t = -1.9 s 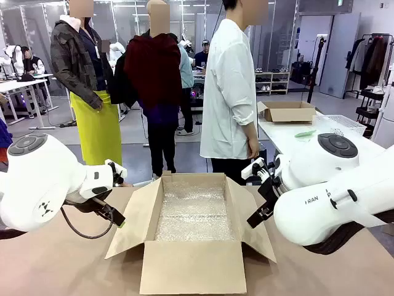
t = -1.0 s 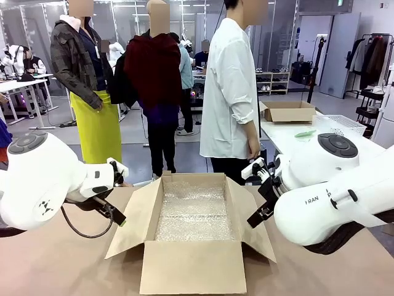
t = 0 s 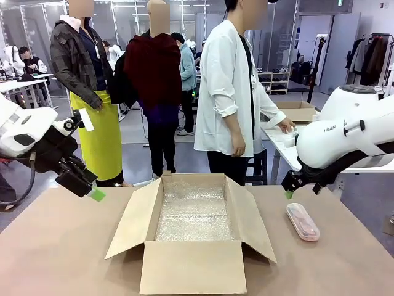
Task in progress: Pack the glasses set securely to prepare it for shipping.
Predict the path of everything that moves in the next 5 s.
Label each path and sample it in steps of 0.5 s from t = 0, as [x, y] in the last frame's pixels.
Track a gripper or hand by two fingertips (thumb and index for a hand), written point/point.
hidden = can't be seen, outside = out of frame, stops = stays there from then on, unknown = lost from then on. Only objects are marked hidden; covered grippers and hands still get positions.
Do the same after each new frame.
pink glasses case: [303, 221] [303, 221] [303, 221] [303, 216] [303, 204] [297, 190] [262, 177] [210, 181] [201, 194] [200, 202] [200, 204]
hand on the left: [244, 152]/[236, 157] [302, 115]/[300, 124] [330, 119]/[332, 125] [335, 116]/[339, 121] [306, 103]/[308, 109] [281, 92]/[282, 99] [273, 92]/[276, 97] outside [260, 104]/[264, 111] [269, 110]/[272, 118] [274, 107]/[278, 114]
hand on the right: [284, 132]/[292, 131] outside outside outside outside [275, 96]/[279, 102] outside outside outside [265, 107]/[272, 112] outside
robot's right gripper: [315, 194]/[289, 198] [322, 213]/[295, 214] [318, 226]/[292, 226] [310, 227]/[293, 227] [309, 223]/[292, 222] [307, 193]/[289, 193] [267, 178]/[256, 186] [207, 177]/[204, 189] [202, 193]/[200, 203] [201, 200]/[198, 212] [201, 196]/[197, 211]

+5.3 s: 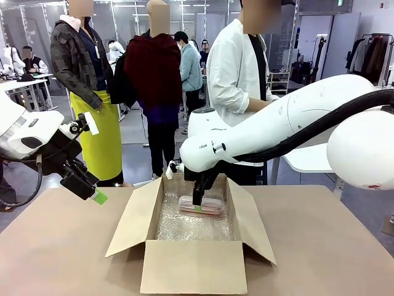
hand on the left: [278, 104]/[281, 112] [278, 104]/[281, 111] outside [271, 118]/[270, 125] [267, 118]/[268, 125] [262, 117]/[265, 126] [265, 116]/[268, 125] stops
hand on the right: outside outside outside [272, 118]/[273, 125] [268, 116]/[271, 125] [263, 113]/[267, 125] stops
robot's right gripper: [201, 195]/[197, 210] [201, 196]/[197, 211] [201, 195]/[197, 210] [212, 162]/[206, 177] [248, 162]/[237, 177] [297, 173]/[282, 186] [316, 175]/[299, 188] stops

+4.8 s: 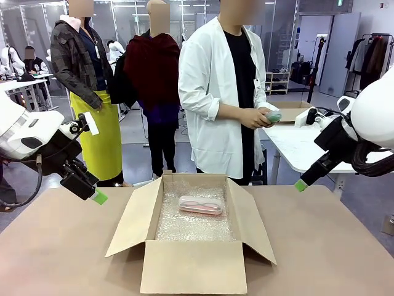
green glasses case: [270, 116] [270, 116] [269, 116] [268, 116] [267, 116] [266, 117] [266, 117] [267, 116] [269, 115] [273, 114] [280, 113]
hand on the left: [267, 115]/[270, 124] [266, 115]/[269, 124] [265, 115]/[268, 124] [264, 115]/[268, 124] [263, 116]/[267, 124] [262, 116]/[266, 124] [262, 116]/[265, 124] [263, 115]/[266, 123] [265, 115]/[268, 123] [269, 113]/[272, 122] [276, 111]/[279, 120]
hand on the right: [266, 111]/[270, 126] [265, 111]/[270, 126] [264, 111]/[269, 126] [263, 111]/[268, 126] [263, 111]/[267, 126] [262, 112]/[266, 126] [262, 112]/[266, 126] [263, 111]/[267, 126] [264, 110]/[268, 125] [268, 110]/[272, 123] [275, 108]/[279, 121]

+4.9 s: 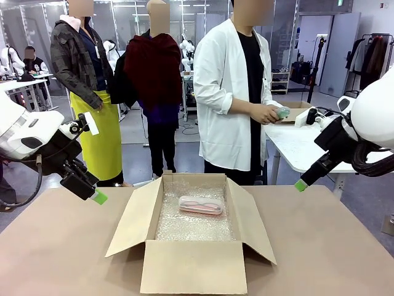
green glasses case: [279, 113] [284, 113] [283, 114] [272, 117] [256, 122] [239, 127] [221, 131] [212, 132] [224, 134] [256, 146] [282, 177]
hand on the left: [275, 111]/[278, 120] [280, 110]/[282, 119] [280, 111]/[282, 120] [269, 115]/[271, 124] [254, 118]/[255, 130] [238, 122]/[239, 135] [222, 125]/[222, 139] [215, 126]/[215, 140] [221, 128]/[221, 141] [230, 136]/[231, 147] [212, 158]/[209, 163]
hand on the right: [275, 109]/[278, 121] [279, 108]/[282, 121] [279, 109]/[282, 122] [268, 112]/[272, 126] [253, 116]/[256, 133] [238, 121]/[240, 139] [221, 124]/[224, 143] [214, 124]/[219, 142] [224, 127]/[233, 142] [248, 138]/[264, 153] [271, 169]/[290, 182]

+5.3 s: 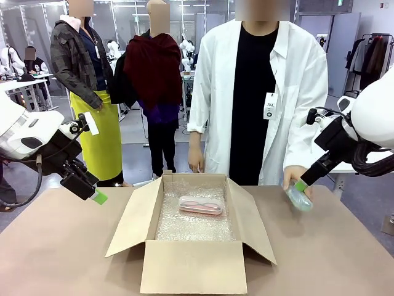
green glasses case: [297, 196] [297, 207] [296, 215] [296, 215] [296, 215] [296, 215] [296, 215] [296, 215] [295, 215] [294, 199] [259, 195]
clear bubble wrap sheet: hidden hidden [297, 139] [297, 139] [297, 139] [297, 139] [297, 139] [295, 141] [294, 134] [294, 125] [298, 134]
hand on the left: [202, 171]/[196, 173] [189, 172]/[183, 175] [182, 172]/[176, 177] [197, 173]/[191, 178] [212, 173]/[206, 179] [244, 168]/[239, 176] [287, 160]/[284, 169] [297, 157]/[295, 165] [302, 144]/[299, 152] [303, 126]/[305, 133] [314, 136]/[317, 143]
hand on the right: [285, 188]/[306, 199] [289, 182]/[305, 187] [290, 175]/[300, 176] [280, 168]/[285, 171] [270, 161]/[270, 167] [274, 153]/[276, 158] [286, 146]/[295, 148] [275, 137]/[282, 141] [272, 118]/[278, 122] [275, 109]/[281, 110] outside
robot's right gripper: [316, 175]/[299, 187] [316, 175]/[299, 187] [318, 174]/[299, 184] [325, 175]/[301, 180] [318, 188]/[292, 190] [314, 204]/[289, 206] [308, 214]/[284, 217] [305, 218]/[285, 219] [298, 219]/[290, 219] [303, 202]/[286, 204] [283, 186]/[276, 194]

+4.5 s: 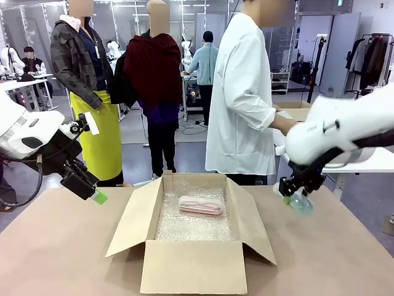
green glasses case: [294, 199] [259, 195] [223, 196] [208, 219] [205, 226] [202, 230] stops
clear bubble wrap sheet: [294, 125] [298, 134] [302, 141] hidden hidden hidden hidden hidden hidden hidden [316, 101]
hand on the left: [303, 126]/[305, 133] [314, 136]/[317, 143] [325, 146]/[328, 152] [328, 152]/[327, 158] outside outside outside outside outside [302, 89]/[307, 93] [310, 67]/[308, 75]
robot's right gripper: [303, 202]/[286, 204] [283, 186]/[276, 194] [228, 192]/[224, 204] [213, 215]/[209, 227] [207, 225]/[204, 238] [203, 217]/[197, 235] [203, 216]/[198, 234] [203, 216]/[197, 234] [203, 216]/[198, 235] [215, 182]/[208, 200] [255, 169]/[244, 185]

